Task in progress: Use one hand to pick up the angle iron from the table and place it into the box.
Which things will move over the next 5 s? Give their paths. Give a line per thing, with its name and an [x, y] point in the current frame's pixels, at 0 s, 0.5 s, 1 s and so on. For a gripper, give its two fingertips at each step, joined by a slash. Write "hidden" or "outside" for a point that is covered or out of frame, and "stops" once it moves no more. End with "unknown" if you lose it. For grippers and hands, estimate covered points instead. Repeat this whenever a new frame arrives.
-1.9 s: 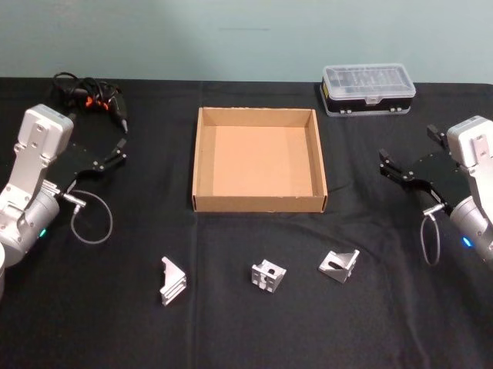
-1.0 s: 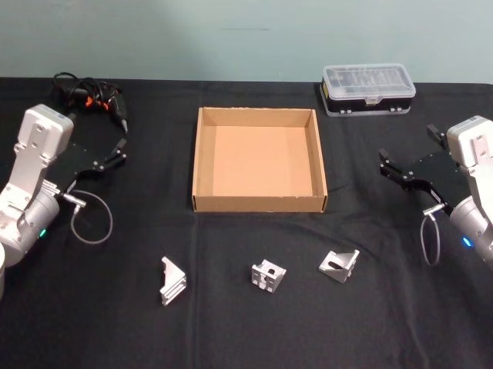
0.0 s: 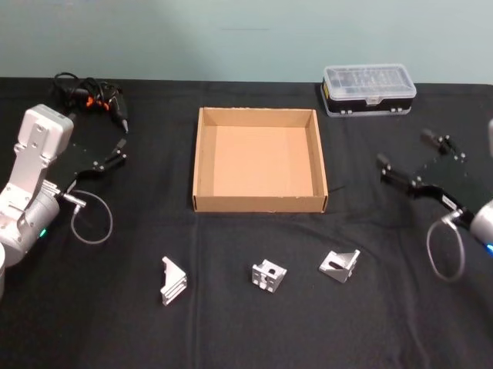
silver angle bracket: [340, 265] [340, 265] [340, 265] [340, 265] [340, 265] [342, 263] [341, 236] [324, 180] [289, 131] [268, 137] [268, 147]
robot's right gripper: [380, 162]/[423, 138] [359, 249]/[385, 210] [347, 270]/[372, 230] [332, 275]/[359, 239] [329, 275]/[355, 241] [335, 266]/[349, 247] [335, 258]/[348, 241] [317, 177]/[332, 162] [272, 123]/[288, 111] [257, 143]/[272, 132] [256, 148]/[271, 137]

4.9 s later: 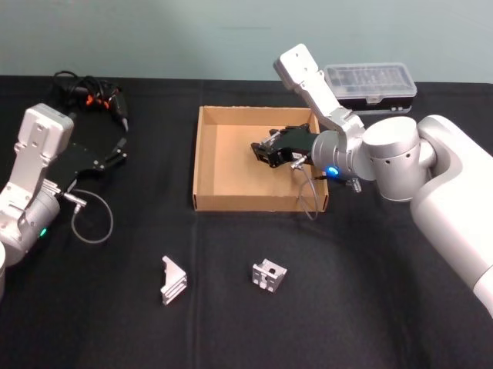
silver angle bracket: [268, 145] [266, 154] stops
robot's right gripper: [256, 148]/[271, 137] [251, 152]/[275, 133] [248, 150]/[281, 126] [264, 142]/[297, 116] [292, 218]/[313, 178] [291, 272]/[305, 226] [275, 288]/[293, 242] [266, 301]/[283, 253] [261, 298]/[279, 253] [261, 296]/[277, 255] [265, 285]/[273, 264]

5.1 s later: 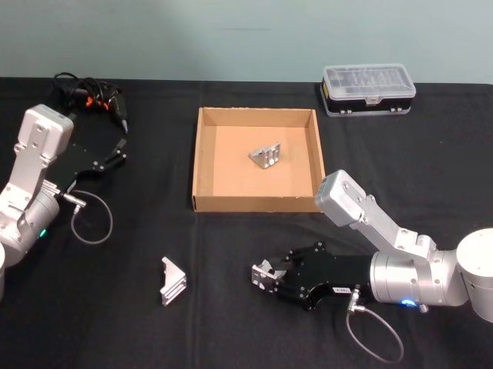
silver angle bracket: [267, 276] [269, 273] [269, 259] [269, 190] [263, 143] [246, 146] [233, 151] [233, 157] [234, 161] [234, 164] [234, 165]
robot's right gripper: [266, 283]/[273, 266] [270, 277]/[272, 272] [270, 266]/[272, 262] [269, 193]/[272, 189] [264, 138]/[268, 135] [244, 144]/[247, 141] [229, 151]/[232, 148] [228, 158]/[231, 156] [225, 160]/[233, 154] [216, 165]/[237, 148] [212, 169]/[240, 140]

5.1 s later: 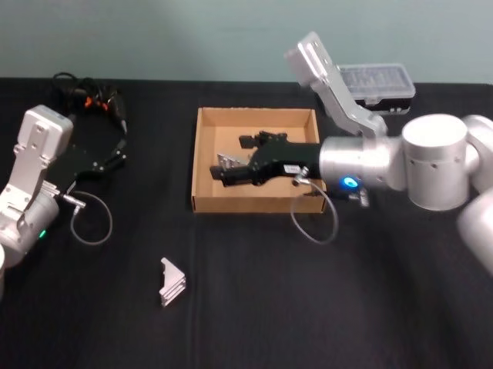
robot's right gripper: [216, 173]/[243, 143] [216, 226]/[237, 185] [195, 275]/[210, 227] [183, 290]/[197, 240] [169, 303]/[181, 249] [162, 304]/[176, 251] [158, 301]/[172, 249] [155, 305]/[167, 253] [151, 306]/[164, 255] [150, 307]/[163, 256] [151, 299]/[161, 262]

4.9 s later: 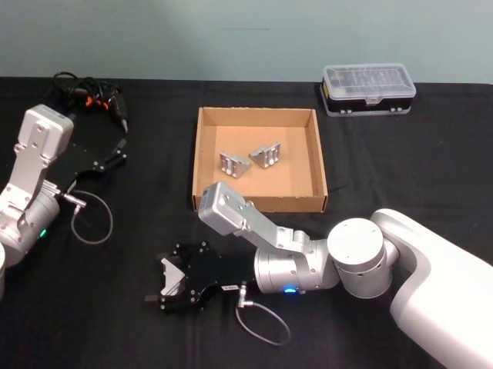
silver angle bracket: [173, 281] [173, 281] [181, 255] [222, 187] [249, 170] [270, 167] [291, 164] [291, 165] [291, 173] stops
robot's right gripper: [151, 300]/[161, 261] [151, 299]/[161, 262] [158, 274]/[169, 238] [194, 202]/[211, 171] [260, 154]/[282, 129] [282, 159]/[304, 137] [277, 169]/[299, 148] [271, 172]/[292, 151] [269, 175]/[294, 149] [268, 177]/[296, 147] [264, 167]/[294, 137]

